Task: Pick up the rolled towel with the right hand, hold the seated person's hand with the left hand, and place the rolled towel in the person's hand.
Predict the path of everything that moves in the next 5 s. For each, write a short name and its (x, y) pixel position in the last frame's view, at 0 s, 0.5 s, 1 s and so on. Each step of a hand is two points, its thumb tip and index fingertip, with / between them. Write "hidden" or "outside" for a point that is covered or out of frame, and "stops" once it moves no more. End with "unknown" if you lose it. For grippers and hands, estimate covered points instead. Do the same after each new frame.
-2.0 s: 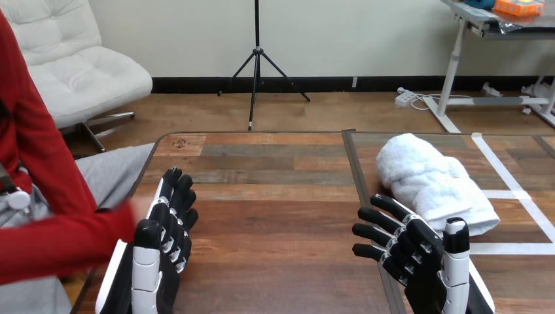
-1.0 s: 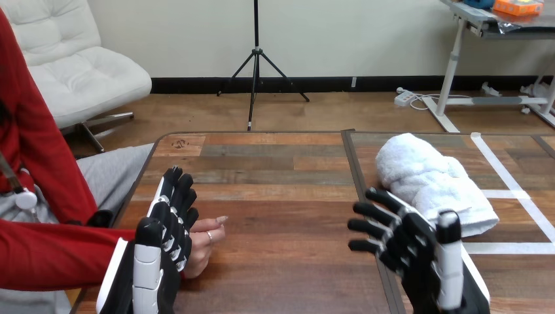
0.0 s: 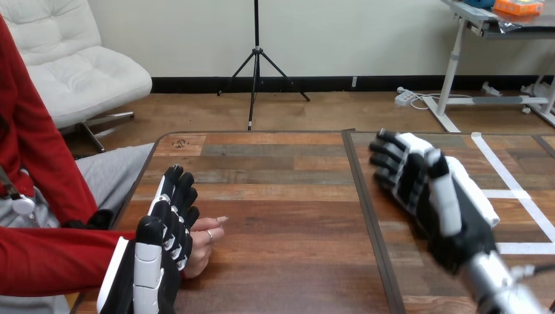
left robot hand: (150, 219)/(175, 167) (150, 218)/(175, 166) (151, 217)/(174, 165) (152, 217)/(175, 165) (154, 216)/(176, 165) (154, 214)/(176, 161) (154, 208)/(174, 152) (154, 207)/(176, 150) (155, 207)/(182, 151) stops
right robot hand: (434, 153)/(379, 134) (421, 125)/(386, 112) (411, 106)/(397, 97) (413, 101)/(416, 95) (421, 107)/(438, 97) (420, 119)/(458, 98) (418, 134)/(476, 95) (417, 149)/(478, 107) (416, 163)/(476, 124) (407, 177)/(464, 139) (397, 192)/(453, 154)

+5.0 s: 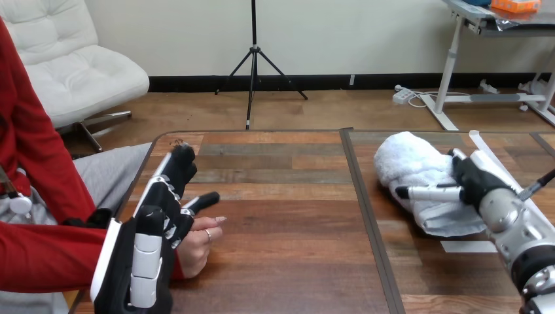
rolled white towel: (435, 186) (436, 186) (436, 186) (437, 187) (437, 189) (432, 193) (428, 196) (426, 197) (424, 197) (420, 196) (419, 187)
left robot hand: (151, 209)/(183, 147) (148, 210)/(178, 147) (146, 211)/(173, 147) (143, 210)/(174, 148) (141, 209)/(174, 149) (137, 206)/(173, 144) (133, 206)/(172, 146) (138, 207)/(175, 149) (159, 210)/(184, 157) (194, 228)/(189, 171) (208, 252)/(183, 179)
right robot hand: (397, 192)/(453, 154) (398, 195)/(454, 158) (398, 198)/(455, 163) (400, 203)/(458, 169) (406, 212)/(457, 174) (415, 221)/(449, 177) (413, 223)/(444, 176) (413, 223)/(442, 176) (410, 224)/(440, 177) (404, 221)/(436, 180) (400, 212)/(434, 178)

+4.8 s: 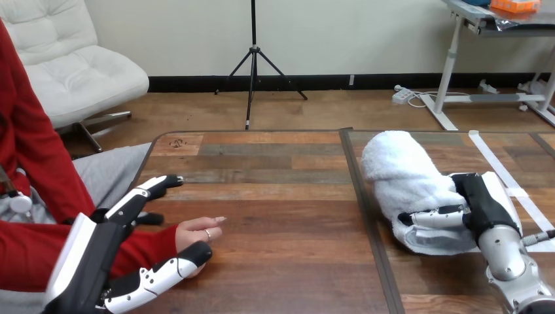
rolled white towel: (419, 194) (419, 176) (419, 158) (420, 150) (418, 152) (416, 148) (415, 142) (414, 135) (414, 135) (414, 133) (415, 131)
left robot hand: (207, 249)/(182, 180) (210, 256)/(184, 178) (213, 264)/(185, 176) (216, 257)/(190, 166) (216, 262)/(194, 171) (209, 270)/(191, 182) (200, 278)/(186, 193) (192, 286)/(180, 205) (177, 290)/(169, 209) (169, 286)/(164, 209) (161, 279)/(161, 208)
right robot hand: (400, 218)/(434, 183) (400, 203)/(435, 169) (400, 188)/(436, 155) (401, 182)/(438, 148) (399, 185)/(437, 149) (398, 182)/(435, 145) (397, 178)/(434, 139) (396, 173)/(434, 134) (396, 175)/(434, 134) (397, 174)/(435, 132) (398, 172)/(436, 129)
person's hand: (225, 219)/(221, 232) (226, 219)/(222, 232) (227, 219)/(223, 232) (227, 219)/(223, 232) (227, 219)/(222, 232) (227, 219)/(222, 232) (227, 219)/(223, 232) (227, 219)/(223, 232) (227, 219)/(223, 232) (227, 221)/(230, 230) (227, 225)/(238, 229)

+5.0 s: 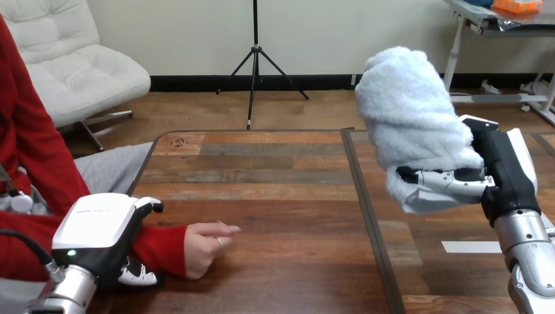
rolled white towel: (415, 131) (420, 122) (421, 119) (422, 116) (425, 113) (426, 113) (424, 113) (423, 114) (421, 115) (420, 117) (418, 120)
left robot hand: (161, 279)/(161, 208) (159, 275)/(158, 214) (158, 272)/(158, 216) (158, 271)/(159, 218) (159, 271)/(161, 219) (163, 271)/(165, 219) (169, 270)/(172, 219) (175, 269)/(176, 220) (180, 269)/(178, 221) stops
right robot hand: (398, 172)/(436, 129) (401, 166)/(441, 121) (401, 163)/(442, 118) (401, 160)/(443, 116) (404, 159)/(445, 114) (404, 158)/(446, 114) (402, 158)/(444, 115) (401, 159)/(443, 115) (401, 160)/(442, 116) (399, 161)/(440, 118) (396, 162)/(437, 121)
person's hand: (227, 225)/(238, 229) (230, 223)/(249, 238) (234, 225)/(253, 243) (236, 226)/(255, 245) (236, 226)/(255, 245) (236, 226)/(256, 245) (237, 226)/(256, 245) (237, 226)/(257, 245) (238, 226)/(259, 243) (238, 225)/(259, 237) (236, 224)/(257, 233)

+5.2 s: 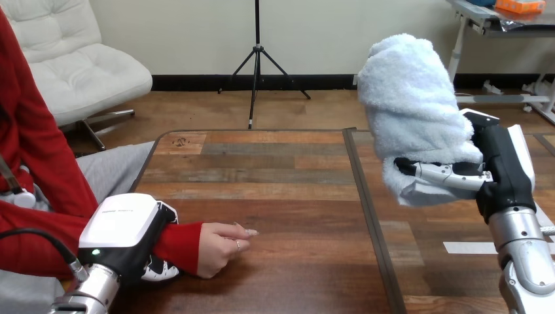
rolled white towel: (416, 121) (402, 125) (388, 129) (361, 137) (349, 141) (336, 142) (322, 146) (311, 154) (305, 159) (304, 158) (300, 161)
left robot hand: (180, 271)/(175, 223) (180, 272)/(173, 222) (179, 274)/(172, 222) (179, 265)/(170, 214) (182, 255)/(170, 203) (184, 248)/(170, 195) (187, 241)/(172, 188) (196, 227)/(179, 171) (206, 211)/(188, 150) (209, 205)/(190, 143) (210, 201)/(189, 139)
right robot hand: (395, 163)/(435, 122) (381, 167)/(421, 126) (367, 170)/(407, 130) (343, 178)/(381, 136) (332, 181)/(369, 139) (320, 183)/(356, 140) (308, 188)/(342, 143) (299, 197)/(331, 149) (293, 205)/(323, 155) (292, 205)/(323, 154) (288, 207)/(318, 155)
person's hand: (236, 223)/(257, 232) (238, 225)/(256, 235) (241, 227)/(255, 238) (252, 221)/(251, 232) (245, 192)/(274, 226) (244, 175)/(279, 216) (242, 164)/(284, 204) (247, 149)/(292, 180) (254, 133)/(304, 154) (259, 126)/(314, 145) (255, 121)/(314, 136)

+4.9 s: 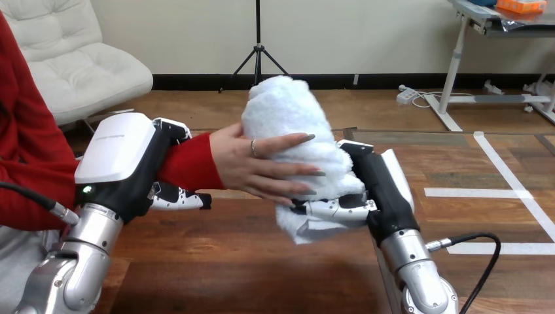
rolled white towel: (301, 160) (296, 165) (298, 177) (300, 183) (299, 178) (298, 174) (297, 169) (292, 162) (295, 154) (294, 156) (286, 168)
left robot hand: (210, 201)/(190, 140) (209, 200)/(187, 138) (209, 200)/(189, 138) (210, 199)/(190, 138) (211, 198)/(192, 137) (213, 197)/(193, 135) (215, 195)/(194, 133) (214, 194)/(194, 128) (232, 198)/(204, 124) (244, 200)/(207, 122) (249, 210)/(205, 129)
right robot hand: (289, 206)/(319, 154) (284, 212)/(313, 160) (282, 222)/(313, 170) (281, 227)/(312, 176) (281, 221)/(312, 173) (280, 216)/(312, 170) (280, 206)/(313, 166) (294, 186)/(317, 156) (328, 157)/(320, 143) (354, 151)/(329, 139) (372, 156)/(338, 147)
person's hand: (256, 121)/(314, 136) (254, 120)/(312, 134) (257, 125)/(307, 137) (259, 126)/(303, 136) (259, 123)/(300, 130) (259, 119)/(298, 124) (258, 114)/(296, 115) (259, 106)/(295, 109) (259, 103)/(296, 108) (259, 109)/(298, 121) (252, 122)/(293, 141)

